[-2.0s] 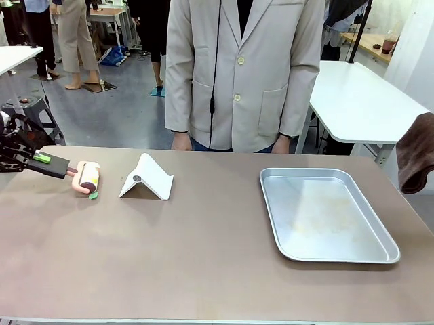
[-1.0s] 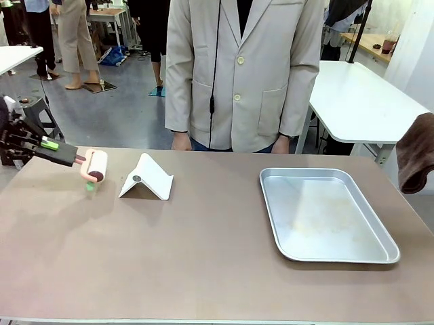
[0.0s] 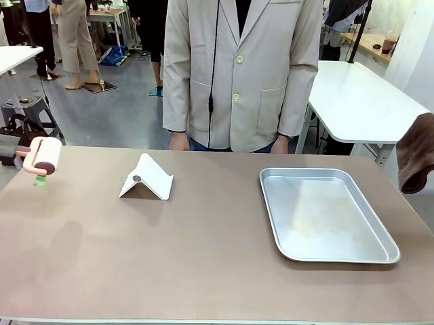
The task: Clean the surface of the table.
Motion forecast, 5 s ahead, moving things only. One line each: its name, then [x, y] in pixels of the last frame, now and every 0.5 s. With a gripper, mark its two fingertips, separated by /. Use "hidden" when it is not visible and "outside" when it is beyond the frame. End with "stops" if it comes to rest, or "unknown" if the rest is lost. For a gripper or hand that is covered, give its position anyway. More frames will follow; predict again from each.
pink lint roller with black handle: [27, 152] [26, 152] [24, 153] [24, 153] [24, 153] [26, 152] [28, 150] [54, 136] [96, 132] [122, 140] [131, 146]
brown folded towel: [422, 152] [422, 152] [422, 152] [422, 152] [422, 152] [419, 151] [416, 151] [372, 149] [320, 152] [279, 166] [264, 172]
robot's left gripper: outside outside outside outside outside outside outside [21, 119]/[21, 127] [73, 114]/[71, 121] [104, 126]/[101, 132] [112, 131]/[108, 136]
robot's right gripper: outside outside outside outside outside outside [427, 134]/[429, 132] [383, 130]/[384, 128] [325, 134]/[326, 132] [274, 151]/[274, 150] [268, 155]/[269, 153]

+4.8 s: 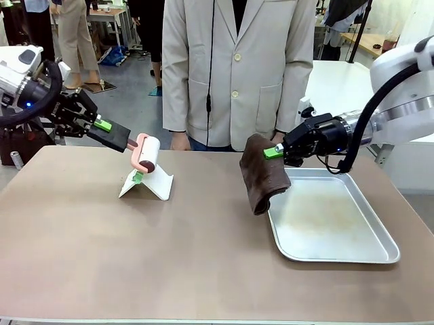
pink lint roller with black handle: [131, 145] [132, 147] [134, 148] [144, 157] [151, 165] [152, 167] [154, 169] stops
brown folded towel: [264, 173] [265, 171] [259, 169] [239, 175] [227, 178] [230, 176] [232, 176] [232, 176] [231, 177] [218, 185] [219, 199]
robot's left gripper: [111, 130]/[108, 136] [112, 131]/[108, 137] [115, 132]/[111, 138] [129, 139]/[125, 143] [140, 147]/[135, 150] [142, 148]/[136, 151] [144, 151]/[138, 154] stops
robot's right gripper: [265, 158]/[265, 156] [267, 157]/[267, 155] [260, 156]/[260, 154] [235, 159]/[235, 158] [226, 165]/[226, 164] [230, 163]/[230, 162] [231, 162]/[231, 161] [232, 163]/[232, 161] [231, 164]/[231, 162] [215, 173]/[215, 172] [223, 186]/[222, 184]

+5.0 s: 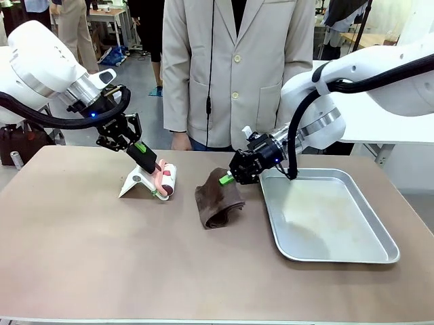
brown folded towel: [219, 199] [223, 200] [227, 201] [230, 202] stops
robot's left gripper: [145, 153]/[139, 156] [148, 149]/[133, 158] [147, 153]/[129, 163] [146, 145]/[122, 160] [136, 140]/[112, 155] [77, 126]/[66, 151] [2, 130]/[11, 164] outside outside stops
robot's right gripper: [223, 186]/[222, 184] [233, 190]/[229, 186] [236, 193]/[225, 183] [243, 195]/[226, 183] [254, 186]/[230, 180] [265, 154]/[249, 133] [314, 157]/[321, 124] [358, 159]/[376, 124] [367, 160]/[386, 126] stops

